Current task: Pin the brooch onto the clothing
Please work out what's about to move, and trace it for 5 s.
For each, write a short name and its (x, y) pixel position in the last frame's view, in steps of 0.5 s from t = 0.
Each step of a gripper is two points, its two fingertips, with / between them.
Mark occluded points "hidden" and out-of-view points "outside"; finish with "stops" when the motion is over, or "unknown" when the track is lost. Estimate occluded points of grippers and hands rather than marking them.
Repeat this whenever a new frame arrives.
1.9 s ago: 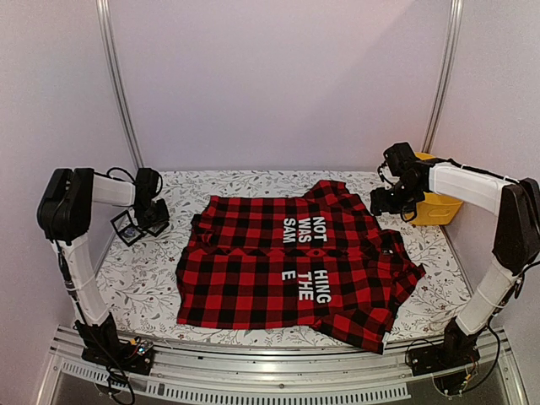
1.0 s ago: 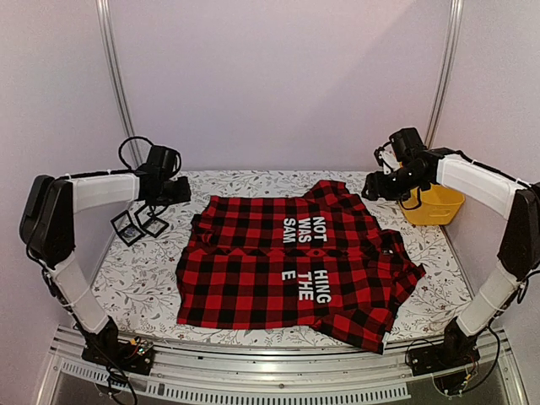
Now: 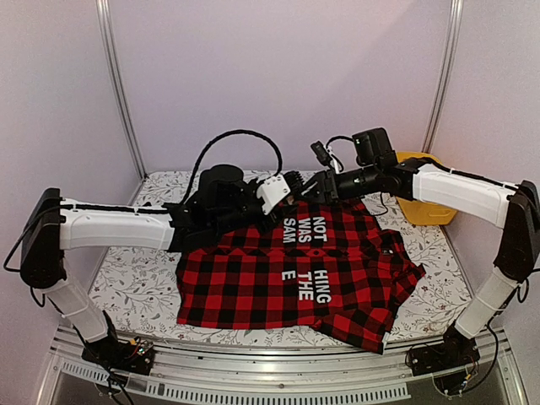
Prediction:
round brooch: (289, 198) (289, 199) (299, 194) (314, 183) (316, 182) (309, 187) (305, 190) (303, 190) (300, 186) (293, 185) (292, 189)
robot's left gripper: (288, 190)/(296, 205) (286, 190)/(295, 206) (279, 181)/(293, 205) (280, 154)/(288, 164) (298, 169)/(300, 174) (302, 179)/(303, 182) (302, 181)/(302, 183) (301, 182)/(301, 182) (296, 176)/(296, 176) (290, 178)/(290, 178) (290, 182)/(290, 182)
robot's right gripper: (294, 197)/(302, 199) (292, 200)/(292, 200) (320, 195)/(320, 195) (327, 183)/(327, 183) (318, 189)/(318, 189) (311, 193)/(311, 193) (309, 192)/(309, 192) (309, 195)/(308, 192) (313, 188)/(315, 163) (320, 160)/(321, 141) (298, 192)/(298, 185)

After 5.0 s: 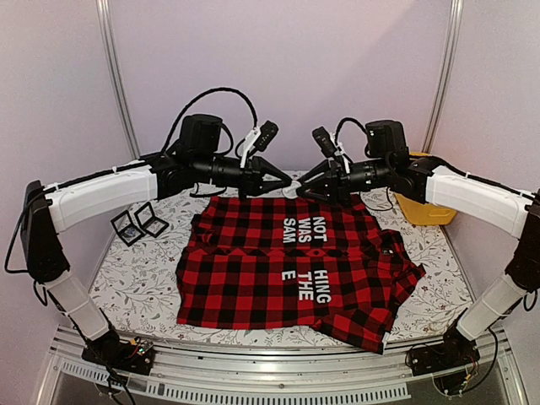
round brooch: (292, 189) (292, 189) (293, 182) (299, 153) (300, 147) (298, 148) (301, 160) (296, 184) (295, 190) (307, 191) (337, 202)
robot's left gripper: (290, 182)/(290, 182) (291, 182)/(291, 182) (284, 171)/(289, 187) (281, 157)/(282, 170) (292, 151)/(293, 158) (295, 155)/(295, 156) (297, 166)/(297, 166) (291, 190)/(291, 190) (291, 194)/(291, 194) (288, 183)/(293, 197) (235, 225)/(248, 227)
robot's right gripper: (298, 192)/(298, 185) (296, 196)/(296, 194) (296, 187)/(296, 187) (301, 158)/(301, 158) (300, 156)/(300, 156) (298, 158)/(298, 158) (303, 182)/(306, 160) (307, 180)/(309, 170) (300, 189)/(301, 184) (299, 187)/(299, 187) (345, 216)/(345, 216)

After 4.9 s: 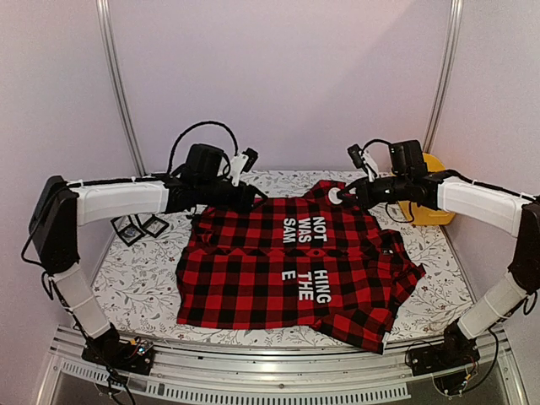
round brooch: (336, 196) (342, 218) (330, 208) (320, 199) (315, 204) (316, 205) (318, 208) (319, 211) (320, 213) (321, 213) (320, 219)
red and black plaid shirt: (295, 262) (293, 261) (275, 258) (268, 257) stops
robot's left gripper: (254, 194)/(266, 199) (216, 233)/(229, 233) (202, 225)/(219, 228) (277, 182)/(283, 205) (300, 202)/(301, 217) (308, 209)/(309, 217) (313, 213)/(313, 213) (315, 219)/(315, 219) (315, 221)/(315, 221) (317, 220)/(317, 220) (313, 225)/(313, 225)
robot's right gripper: (337, 196)/(337, 196) (344, 217)/(344, 217) (338, 211)/(338, 211) (323, 196)/(323, 196) (318, 207)/(318, 207) (322, 207)/(322, 207) (321, 214)/(320, 204) (322, 219)/(321, 210) (320, 217)/(320, 215) (319, 227)/(319, 215) (331, 215)/(331, 198)

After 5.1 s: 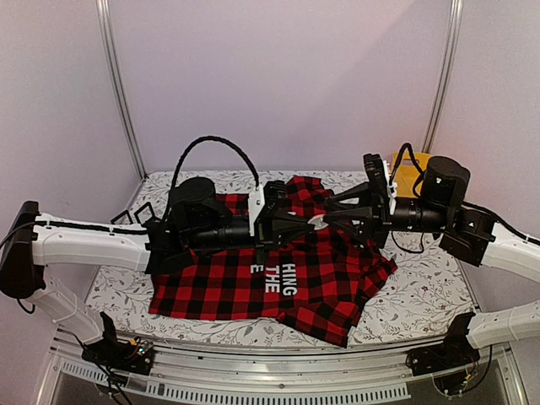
round brooch: (319, 221) (318, 218) (325, 227) (341, 245) (345, 244) (344, 245) (340, 250) (336, 258) (330, 270) (327, 277) (326, 278)
robot's left gripper: (313, 226)/(313, 226) (312, 224)/(312, 224) (277, 199)/(291, 211) (198, 261)/(214, 261) (305, 244)/(315, 266) (316, 263)/(321, 287) (320, 278)/(321, 282) stops
robot's right gripper: (324, 219)/(324, 205) (322, 223)/(322, 221) (333, 219)/(333, 219) (342, 252)/(342, 252) (350, 244)/(350, 244) (345, 250)/(345, 250) (343, 253)/(343, 253) (340, 257)/(340, 257) (334, 271)/(334, 271) (331, 278)/(331, 278) (328, 278)/(328, 278)

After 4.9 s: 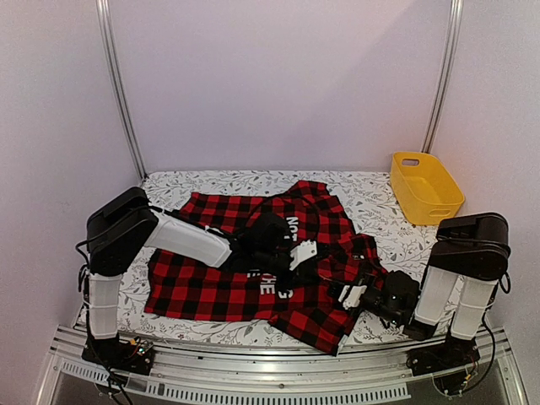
round brooch: (326, 278) (326, 274) (325, 275) (323, 269) (320, 269) (321, 273) (320, 276) (320, 276) (320, 275) (320, 273) (319, 270)
robot's left gripper: (319, 280)/(319, 280) (317, 278)/(317, 278) (318, 277)/(318, 277) (318, 276)/(318, 276) (318, 273)/(318, 279) (302, 270)/(302, 288) (311, 266)/(310, 276) (314, 274)/(314, 274) (314, 275)/(314, 275) (312, 273)/(312, 273) (312, 271)/(312, 271)
robot's right gripper: (328, 279)/(328, 279) (330, 277)/(330, 277) (330, 276)/(330, 276) (325, 275)/(325, 275) (323, 273)/(323, 273) (325, 278)/(325, 278) (324, 279)/(324, 279) (324, 279)/(324, 279) (321, 287)/(325, 268) (317, 281)/(319, 273) (317, 275)/(318, 270)

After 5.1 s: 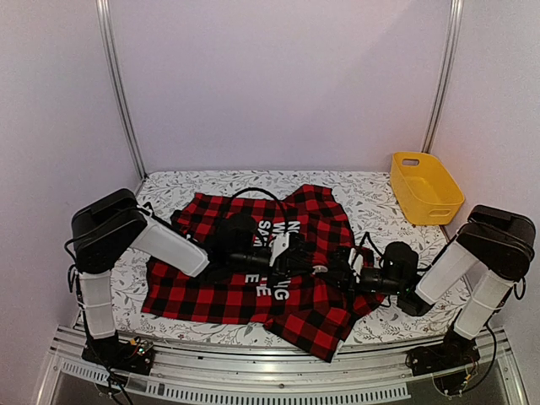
red and black plaid shirt: (265, 264) (265, 264) (265, 263) (265, 263) (265, 263) (265, 263) (265, 264) (266, 264) (266, 264) (269, 255) (271, 251)
robot's left gripper: (312, 270)/(312, 270) (312, 267)/(312, 267) (312, 264)/(312, 264) (312, 265)/(312, 265) (312, 264)/(312, 264) (313, 265)/(313, 265) (312, 271)/(312, 273) (320, 290)/(318, 300) (245, 238)/(251, 240) (225, 232)/(232, 232) (187, 206)/(211, 203)
robot's right gripper: (317, 273)/(318, 270) (317, 269)/(318, 265) (318, 265)/(319, 262) (316, 266)/(317, 262) (317, 265)/(318, 263) (319, 265)/(322, 259) (332, 253)/(338, 239) (334, 218)/(344, 213) (338, 246)/(345, 245) (345, 217)/(351, 216) (337, 206)/(349, 203)

